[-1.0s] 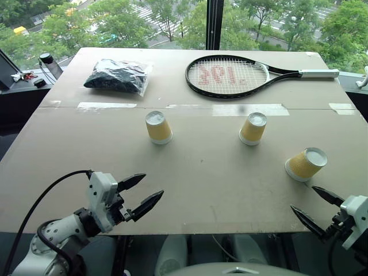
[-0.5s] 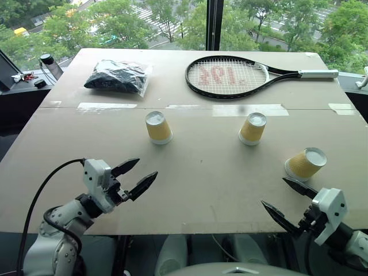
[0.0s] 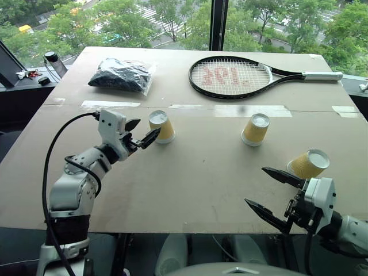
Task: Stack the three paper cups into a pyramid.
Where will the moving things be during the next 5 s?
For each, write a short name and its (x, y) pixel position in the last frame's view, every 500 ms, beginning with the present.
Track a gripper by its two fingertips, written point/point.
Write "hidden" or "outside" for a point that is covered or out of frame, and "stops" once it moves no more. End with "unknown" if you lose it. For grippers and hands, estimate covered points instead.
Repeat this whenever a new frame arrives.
yellow paper cup: (160, 128) (162, 127) (188, 149) (190, 145) (186, 143) stops
yellow paper cup: (306, 164) (306, 164) (306, 164) (306, 164) (306, 164) (306, 164) (304, 164) (307, 164) (263, 145) (225, 143) (213, 144)
left gripper: (141, 119)/(161, 128) (156, 117)/(170, 124) (183, 135)/(195, 149) (187, 132)/(197, 146) (166, 133)/(178, 149) (182, 145)/(187, 175) (188, 145)/(190, 178) (188, 144)/(190, 178) (164, 145)/(173, 170) (144, 155)/(156, 178) (135, 160)/(147, 184)
right gripper: (262, 168)/(244, 199) (268, 168)/(248, 197) (265, 166)/(244, 194) (264, 165)/(242, 193) (276, 149)/(250, 170) (333, 145)/(295, 155) (331, 149)/(296, 151) (326, 152)/(300, 152) (276, 129)/(254, 141) (230, 126)/(216, 142) (216, 128)/(203, 145)

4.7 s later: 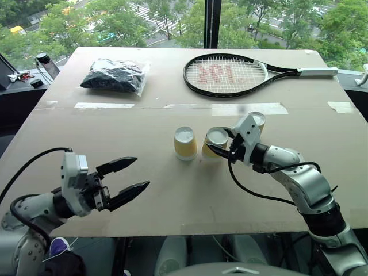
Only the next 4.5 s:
yellow paper cup: (215, 143) (211, 145) (208, 147) stops
yellow paper cup: (252, 128) (252, 128) (252, 128) (252, 128) (250, 128) (234, 121) (214, 113) (204, 116) (199, 122) (195, 127)
left gripper: (137, 158)/(150, 182) (133, 161)/(146, 185) (129, 162)/(142, 187) (134, 157)/(146, 182) (134, 156)/(146, 181) (134, 156)/(146, 180) (133, 156)/(146, 180) (133, 159)/(146, 182) (132, 161)/(146, 184) (132, 164)/(147, 186)
right gripper: (219, 128)/(205, 144) (215, 129)/(202, 146) (210, 130)/(197, 149) (241, 99)/(222, 119) (254, 106)/(233, 119) (239, 103)/(220, 117) (219, 96)/(201, 112) (205, 94)/(188, 114) (195, 91)/(179, 114) (185, 87)/(170, 115)

